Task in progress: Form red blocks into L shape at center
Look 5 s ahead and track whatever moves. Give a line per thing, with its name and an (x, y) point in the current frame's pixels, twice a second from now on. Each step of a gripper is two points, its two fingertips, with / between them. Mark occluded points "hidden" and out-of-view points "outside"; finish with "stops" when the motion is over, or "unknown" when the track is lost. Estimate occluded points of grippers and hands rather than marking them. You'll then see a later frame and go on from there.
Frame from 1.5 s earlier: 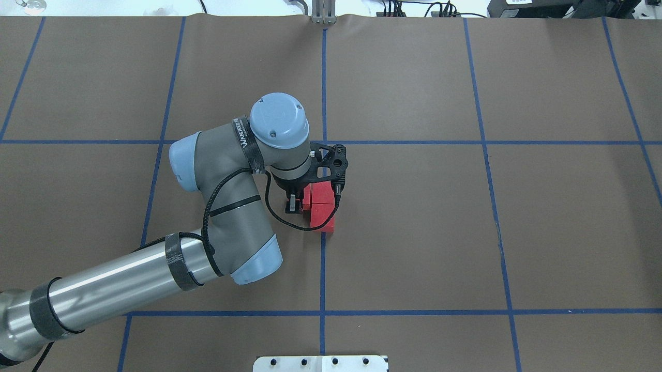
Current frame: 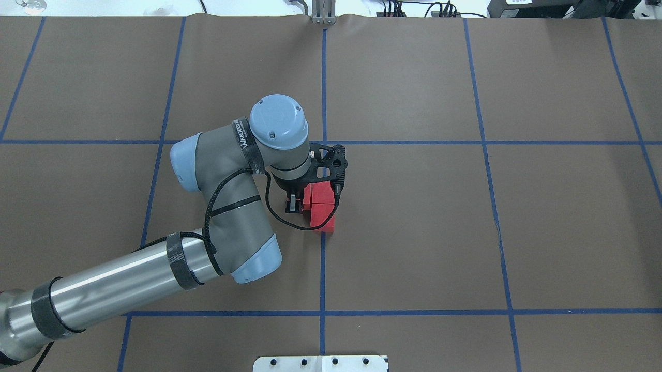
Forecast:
robot's left gripper: (303, 185)/(301, 206) (303, 185)/(301, 207) (305, 185)/(303, 206) (305, 185)/(303, 206) (305, 182)/(303, 207) (306, 174)/(302, 209) (292, 153)/(290, 189) (207, 113)/(211, 146) (64, 90)/(81, 119) outside outside

